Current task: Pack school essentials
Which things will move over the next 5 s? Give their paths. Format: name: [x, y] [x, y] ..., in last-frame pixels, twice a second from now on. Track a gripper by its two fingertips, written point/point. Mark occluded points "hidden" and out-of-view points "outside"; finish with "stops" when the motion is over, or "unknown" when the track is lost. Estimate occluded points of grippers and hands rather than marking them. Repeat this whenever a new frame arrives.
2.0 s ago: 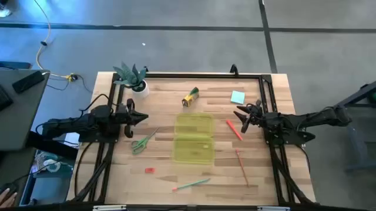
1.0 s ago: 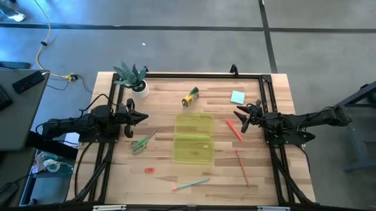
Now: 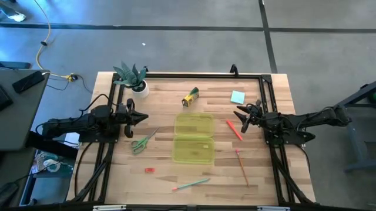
robot's right gripper: [234, 111]/[236, 107] [234, 111]/[236, 107] [234, 111]/[236, 107] [234, 111]/[236, 106] [232, 114]/[234, 109] [233, 111]/[235, 107] [236, 106]/[238, 103] [235, 121]/[238, 117] [231, 125]/[237, 121] [229, 129]/[235, 124] [231, 129]/[235, 126]

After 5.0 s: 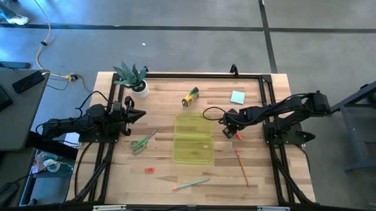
orange marker: [234, 130] [222, 127] [210, 124] [199, 132] [198, 140] stops
robot's left gripper: [146, 113]/[146, 113] [146, 113]/[146, 113] [147, 112]/[147, 113] [147, 110]/[147, 111] [148, 111]/[148, 111] [147, 110]/[148, 111] [147, 108]/[148, 114] [143, 104]/[144, 110] [148, 107]/[149, 112] [147, 123]/[148, 128] [146, 141]/[146, 146]
robot's right gripper: [231, 129]/[235, 126] [232, 127]/[232, 127] [216, 120]/[216, 119] [192, 134]/[193, 133] [193, 143]/[193, 143] [193, 143]/[193, 138] [199, 131]/[200, 125] [210, 116]/[213, 110] [214, 116]/[217, 111] [217, 117]/[220, 112] [217, 117]/[220, 112]

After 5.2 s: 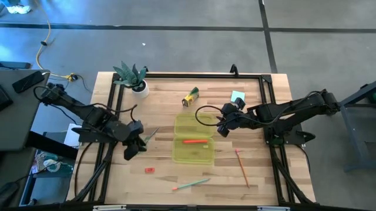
robot's left gripper: [146, 146]/[146, 150] [139, 151]/[140, 155] [138, 149]/[141, 153] [139, 145]/[141, 149] [138, 147]/[140, 151] [140, 148]/[142, 152] [140, 148]/[142, 152] [140, 149]/[142, 153] [141, 151]/[141, 151] [143, 148]/[143, 148] [155, 146]/[155, 146]

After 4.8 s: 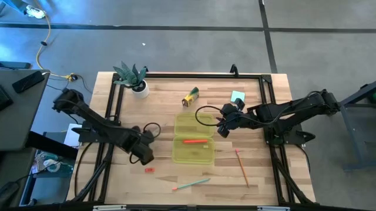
robot's left gripper: [148, 146]/[148, 146] [157, 147]/[157, 147] [150, 142]/[151, 145] [146, 141]/[147, 147] [148, 142]/[149, 148] [149, 143]/[150, 148] [150, 144]/[150, 148] [151, 146]/[151, 147] [149, 144]/[149, 144] [144, 142]/[144, 142] [144, 139]/[144, 140]

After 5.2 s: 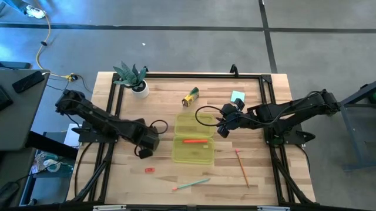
green scissors: hidden [179, 145] [187, 145] [189, 146] [189, 149] stops
robot's left gripper: [147, 139]/[147, 140] [170, 142]/[170, 143] [177, 140]/[177, 141] [180, 142]/[180, 143] [180, 143]/[179, 146] [176, 140]/[175, 144] [163, 140]/[162, 143] [159, 144]/[159, 148] [160, 144]/[160, 148] [160, 145]/[159, 149] [160, 147]/[159, 151]
robot's right gripper: [217, 118]/[220, 113] [217, 118]/[220, 113] [216, 118]/[219, 113] [216, 118]/[220, 113] [216, 118]/[220, 113] [222, 126]/[226, 121] [235, 142]/[239, 137] [236, 151]/[240, 147] [236, 152]/[241, 149] [244, 148]/[248, 145] [239, 145]/[244, 142]

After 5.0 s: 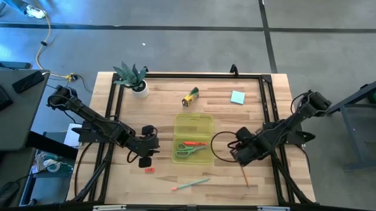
orange pencil: [242, 168] [242, 168] [242, 168] [243, 168] [245, 167] [230, 163] [205, 149] [193, 139] [193, 148] stops
robot's right gripper: [239, 145]/[244, 142] [234, 150]/[238, 147] [236, 152]/[239, 150] [235, 153]/[239, 151] [237, 152]/[237, 151] [219, 151]/[219, 150] [193, 142]/[193, 142] [186, 136]/[186, 135] [185, 141]/[185, 140] [187, 142]/[188, 139] [189, 141]/[191, 137]

